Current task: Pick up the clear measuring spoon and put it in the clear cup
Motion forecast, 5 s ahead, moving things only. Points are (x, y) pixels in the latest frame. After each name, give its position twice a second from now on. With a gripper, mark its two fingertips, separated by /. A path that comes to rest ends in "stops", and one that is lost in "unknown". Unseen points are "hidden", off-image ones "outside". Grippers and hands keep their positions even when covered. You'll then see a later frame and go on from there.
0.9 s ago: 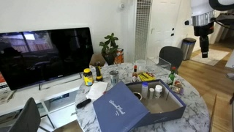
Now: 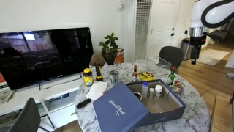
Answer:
clear measuring spoon: (182, 90) (182, 90) (182, 90) (182, 90) (182, 90) (182, 90) (182, 90) (186, 86) (188, 79) (182, 64) (174, 55)
gripper: (196, 59)/(194, 64) (207, 80)/(200, 85) (203, 84)/(196, 87) (191, 86)/(183, 87) (188, 90)/(182, 91) (188, 90)/(182, 91) (185, 92)/(182, 93) (191, 94)/(190, 94) (186, 82)/(186, 82) (182, 64)/(182, 64) (170, 59)/(170, 59)

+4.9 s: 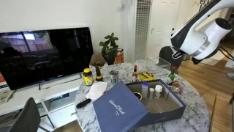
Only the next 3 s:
clear measuring spoon: (176, 55) (170, 57) (163, 59) (151, 60) (144, 52) (144, 51) (142, 52)
gripper: (174, 57)/(174, 57) (166, 64)/(166, 65) (165, 63)/(164, 64) (150, 63)/(150, 63) (145, 53)/(145, 53) (145, 53)/(145, 53) (143, 54)/(143, 54)

